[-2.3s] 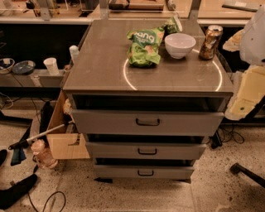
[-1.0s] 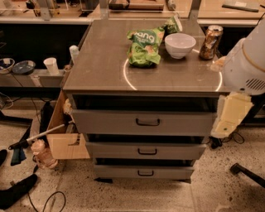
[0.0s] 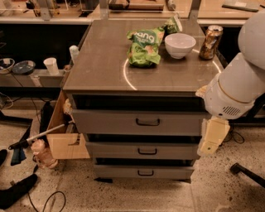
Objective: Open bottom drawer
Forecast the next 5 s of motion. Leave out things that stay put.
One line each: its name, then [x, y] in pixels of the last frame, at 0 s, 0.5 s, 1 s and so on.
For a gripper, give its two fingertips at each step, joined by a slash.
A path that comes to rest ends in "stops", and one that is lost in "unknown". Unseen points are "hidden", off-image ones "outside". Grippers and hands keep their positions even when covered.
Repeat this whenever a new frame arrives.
robot gripper with yellow fingers: [197, 94]/[201, 154] [193, 99]/[199, 158] [193, 99]/[198, 158] [191, 109]/[195, 167] [182, 119]/[192, 174] [174, 133]/[192, 184] [172, 137]/[193, 187] [176, 140]/[191, 191] [181, 144]/[189, 194] [184, 150]/[186, 197] [185, 153]/[185, 198]

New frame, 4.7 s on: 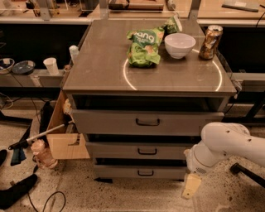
robot gripper with yellow fingers: [185, 152]/[185, 198] [185, 154]/[184, 198] [185, 157]/[183, 199] [183, 156]/[180, 196] [179, 156]/[176, 195] [180, 158]/[176, 195] [181, 163]/[176, 197] [179, 166]/[173, 200] [177, 167]/[173, 201] [173, 166]/[172, 201] [171, 166]/[171, 201]

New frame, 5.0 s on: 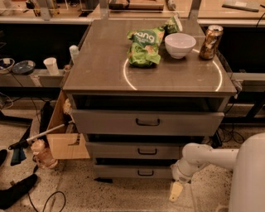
robot gripper with yellow fingers: [171, 166]/[171, 201] [172, 166]/[172, 200] [176, 166]/[173, 200] [175, 165]/[171, 198] [173, 165]/[168, 195] [170, 164]/[165, 193] [169, 162]/[163, 191] [171, 163]/[163, 193] [173, 164]/[162, 193] [172, 164]/[162, 193] [169, 163]/[159, 192]

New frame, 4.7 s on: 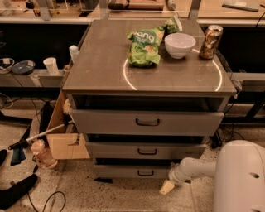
robot gripper with yellow fingers: [171, 164]/[161, 193] [168, 162]/[158, 191] [165, 161]/[155, 191] [164, 162]/[155, 192] [167, 166]/[158, 196] [169, 168]/[161, 198] [167, 166]/[159, 196] [165, 164]/[157, 194] [164, 164]/[156, 193] [164, 164]/[156, 193] [166, 167]/[157, 196]

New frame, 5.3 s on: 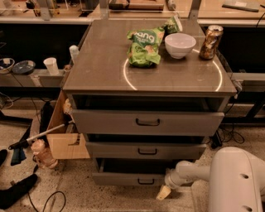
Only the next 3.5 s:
grey drawer with black handle: [144, 170] [143, 174] [144, 179] [144, 179] [144, 181] [144, 183] [144, 186] [144, 189]
robot gripper with yellow fingers: [167, 170]/[158, 199] [172, 176]/[163, 206] [178, 184]/[168, 210] [171, 181]/[162, 210] [166, 184]/[160, 210] [167, 190]/[163, 210] [172, 193]/[167, 210] [171, 193]/[167, 210]

